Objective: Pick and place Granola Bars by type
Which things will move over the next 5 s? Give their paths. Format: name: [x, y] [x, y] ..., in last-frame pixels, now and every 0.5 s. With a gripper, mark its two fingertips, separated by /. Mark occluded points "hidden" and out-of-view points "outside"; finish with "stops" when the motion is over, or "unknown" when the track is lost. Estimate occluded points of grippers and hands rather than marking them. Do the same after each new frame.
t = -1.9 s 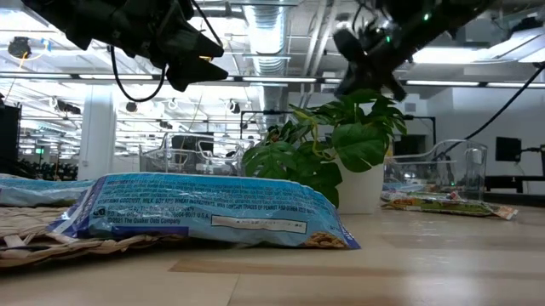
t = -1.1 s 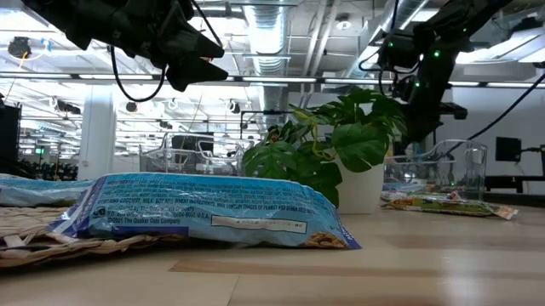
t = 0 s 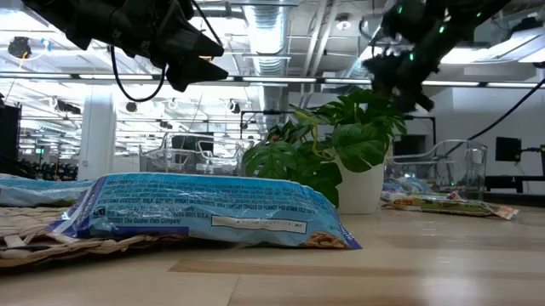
blue granola bar with purple ends: [204, 212] [204, 212] [204, 212] [204, 212] [206, 214] [206, 215] [217, 201] [260, 140] hidden [385, 5] [385, 14]
robot's left gripper: [228, 74]/[223, 54] [228, 73]/[223, 52] [208, 59]/[193, 39] [211, 59]/[178, 11] [214, 154]/[181, 129] [201, 217]/[170, 219] [185, 215]/[168, 212] [266, 91]/[261, 76] outside [378, 15]/[382, 9] [378, 17]/[382, 11]
robot's right gripper: [364, 114]/[376, 121] [354, 45]/[356, 65] [393, 20]/[385, 44] [420, 14]/[409, 39] [454, 15]/[437, 40] [459, 17]/[441, 42] [460, 22]/[442, 46] [473, 21]/[453, 46] outside/[456, 21] outside/[426, 8] [405, 9]/[411, 25]

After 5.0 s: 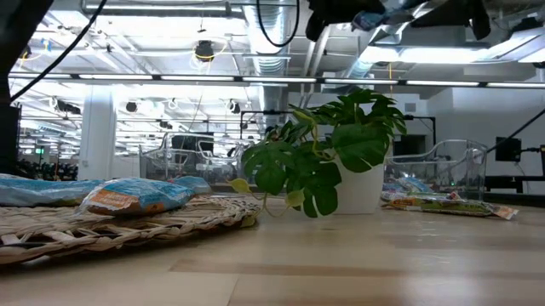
blue granola bar with purple ends: [385, 14] [381, 11] [381, 14] [381, 17] [391, 49] [409, 98] [418, 138] [415, 162] [413, 181] stops
robot's left gripper: [378, 17]/[382, 11] [384, 8]/[387, 2] [384, 11]/[387, 5] [378, 21]/[384, 12] [354, 56]/[367, 39] [361, 50]/[370, 26] [373, 31]/[379, 2] [370, 36]/[377, 8] [371, 36]/[379, 8] [373, 35]/[384, 8] [375, 30]/[384, 3]
robot's right gripper: [405, 9]/[411, 25] outside/[389, 11] [377, 9]/[378, 12] [381, 14]/[381, 14] [395, 47]/[395, 47] [411, 95]/[412, 95] [416, 137]/[416, 137] [410, 152]/[419, 149] [389, 75]/[386, 89] outside/[430, 24] [484, 5]/[445, 31]

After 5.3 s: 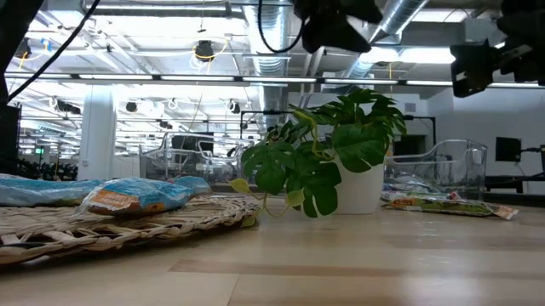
blue granola bar with red ends: [38, 191] [38, 191] [38, 191] [38, 191] [38, 191] [38, 191] [38, 193] [89, 148] [139, 104] [190, 59] [197, 76]
robot's left gripper: [369, 50]/[378, 23] [351, 65]/[358, 35] [269, 91]/[267, 59] [132, 147]/[128, 136] [63, 180]/[48, 176] [39, 184]/[12, 181] [12, 212]/outside [27, 205]/[2, 210] [47, 181]/[40, 180] [187, 73]/[189, 69] [198, 76]/[202, 76]
robot's right gripper: [498, 28]/[455, 51] [511, 33]/[467, 54] [500, 41]/[461, 63] stops

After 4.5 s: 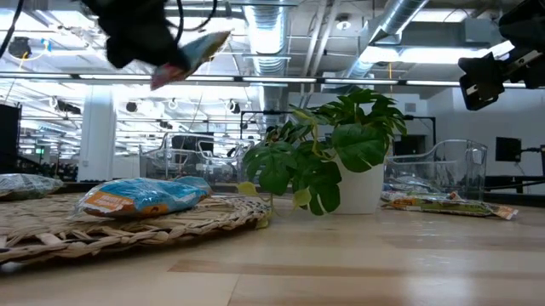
blue granola bar with red ends: [190, 59] [197, 76] [189, 115] [182, 147] [183, 163] [186, 176] [187, 181] stops
robot's left gripper: [187, 73]/[189, 69] [198, 76]/[202, 76] [182, 127]/[185, 128] [184, 138]/[188, 138] [195, 131]/[204, 128] [235, 67]/[235, 53] [157, 78]/[152, 67] [1, 93]/outside outside outside outside

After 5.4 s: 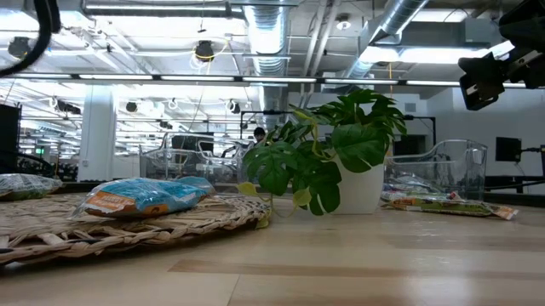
blue and white granola bar: hidden hidden hidden hidden [205, 45] [198, 77] [192, 110] [188, 133] [185, 150] [189, 173] [189, 173]
silver and green granola bar: [23, 186] [23, 186] [21, 186] [16, 186] stops
robot's left gripper: outside outside outside [88, 60]/[83, 57] [249, 20]/[250, 20] [240, 61]/[241, 61] [210, 108]/[210, 108] [189, 138]/[190, 138] [191, 151]/[192, 152] [195, 147]/[199, 150] [231, 96]/[234, 94]

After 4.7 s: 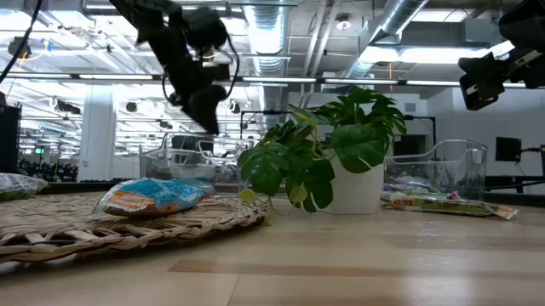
silver and green granola bar: [12, 186] [12, 186] [12, 186] [12, 186] [12, 186] [14, 187] [21, 187] [32, 183] [136, 124] [218, 56] [244, 56]
robot's left gripper: [212, 133]/[217, 135] [227, 70]/[225, 62] [97, 56]/[83, 31] [8, 99]/[21, 95] outside outside outside/[10, 194] [8, 190]/[15, 190] [131, 130]/[135, 127] [223, 55]/[225, 52] [244, 62]/[246, 60]

